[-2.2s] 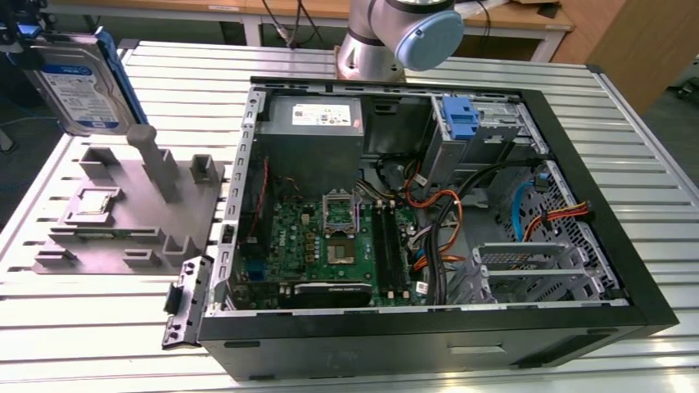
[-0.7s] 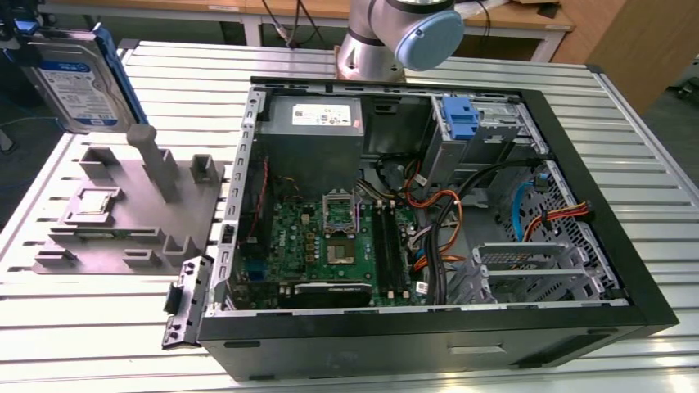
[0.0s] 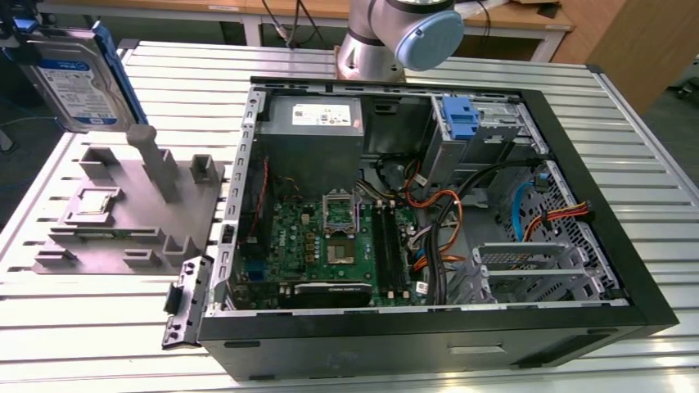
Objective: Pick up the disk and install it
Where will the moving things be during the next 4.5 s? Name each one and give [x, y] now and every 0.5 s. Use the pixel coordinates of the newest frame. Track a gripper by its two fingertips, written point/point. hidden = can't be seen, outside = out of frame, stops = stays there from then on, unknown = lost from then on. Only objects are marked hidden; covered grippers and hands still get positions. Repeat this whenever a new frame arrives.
gripper: [32, 61]/[44, 48] [31, 60]/[43, 47] [30, 58]/[42, 45] [29, 57]/[41, 44] [27, 55]/[40, 42] [26, 53]/[39, 40] [25, 51]/[37, 38] [24, 50]/[37, 37] stops

